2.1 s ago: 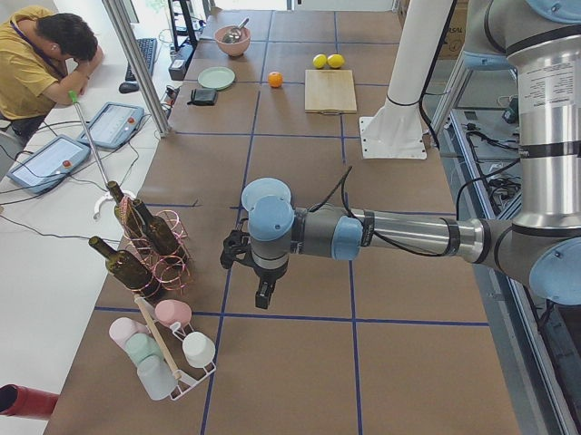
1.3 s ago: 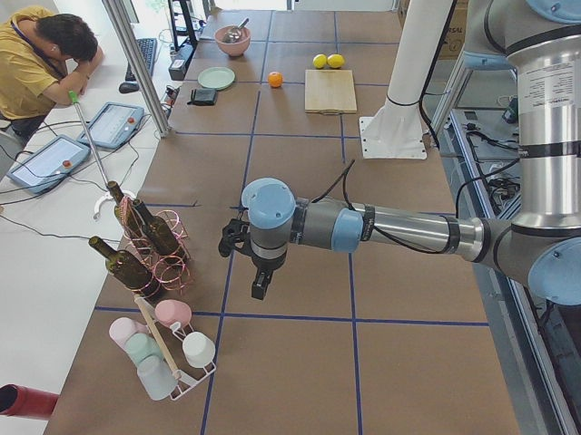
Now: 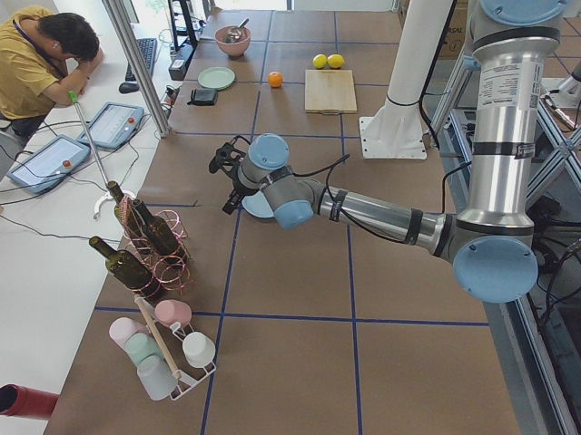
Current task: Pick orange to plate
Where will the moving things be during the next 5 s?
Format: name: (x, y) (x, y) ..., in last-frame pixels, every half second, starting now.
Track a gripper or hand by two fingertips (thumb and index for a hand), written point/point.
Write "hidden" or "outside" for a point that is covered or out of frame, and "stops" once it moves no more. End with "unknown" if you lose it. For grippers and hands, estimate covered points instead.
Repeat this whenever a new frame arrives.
light blue plate: (266, 198) (266, 198) (266, 198) (266, 198) (265, 198) (262, 187) (255, 154) (263, 144) (271, 134) stops
human hand on the left: (90, 54)/(97, 47) (90, 54)/(97, 47) (91, 54)/(97, 46) (91, 54)/(97, 47) (91, 54)/(97, 47) (91, 54)/(97, 47) (89, 54)/(95, 47) (83, 53)/(85, 46) (77, 52)/(76, 45) (74, 52)/(72, 46) (72, 53)/(69, 46)
robot's left gripper: (228, 209)/(244, 186) (250, 220)/(255, 198) (259, 226)/(261, 206) (264, 225)/(264, 209) (264, 224)/(264, 215) (262, 206)/(262, 205) (254, 165)/(254, 165) (267, 145)/(267, 145) (272, 148)/(272, 141) (253, 151)/(259, 135) (214, 176)/(228, 159)
robot's right gripper: (290, 3)/outside (290, 3)/outside (290, 3)/outside (290, 3)/outside (290, 3)/outside (290, 3)/outside (290, 3)/outside (290, 4)/outside (290, 4)/outside (288, 4)/outside (284, 17)/(279, 11)

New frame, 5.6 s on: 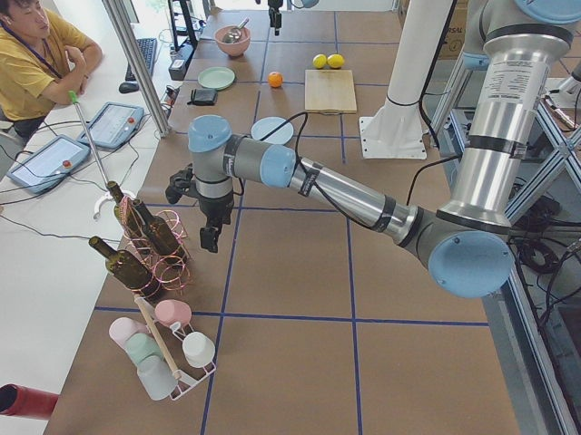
orange: (275, 80) (275, 80) (275, 80) (275, 80) (275, 81) (272, 89) (271, 99) (271, 111) (271, 123) (271, 130) (271, 130)
human hand on the left: (70, 53)/(66, 46) (68, 51)/(63, 45) (58, 42)/(54, 34) (49, 33)/(45, 23) (43, 28)/(41, 17) (56, 45)/(59, 37) (65, 55)/(71, 50) (68, 56)/(75, 52) (71, 57)/(79, 55) stops
robot's left gripper: (213, 250)/(226, 224) (231, 293)/(242, 262) (243, 300)/(253, 268) (245, 300)/(255, 268) (246, 301)/(255, 269) (247, 302)/(256, 270) (255, 301)/(263, 269) stops
robot's right gripper: (278, 41)/(273, 33) (277, 67)/(275, 58) (274, 80)/(272, 71) (275, 85)/(273, 76) (277, 90)/(275, 81) (273, 98)/(272, 90) (272, 110)/(272, 102) (272, 130)/(274, 120) (271, 137)/(273, 127) (269, 139)/(273, 126) (257, 108)/(259, 98)

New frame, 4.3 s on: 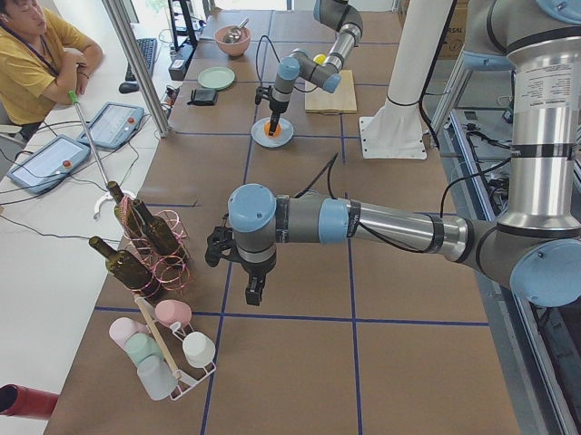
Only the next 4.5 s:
robot's left gripper: (257, 299)/(265, 266) (257, 299)/(265, 266) (258, 300)/(266, 267) (258, 301)/(267, 269) (259, 303)/(268, 271) (259, 304)/(268, 271) (270, 314)/(278, 280) (280, 320)/(286, 286) stops
robot's right gripper: (271, 139)/(274, 128) (262, 129)/(265, 117) (258, 83)/(258, 73) (268, 46)/(263, 37) (289, 25)/(284, 16) (303, 15)/(299, 6) stops

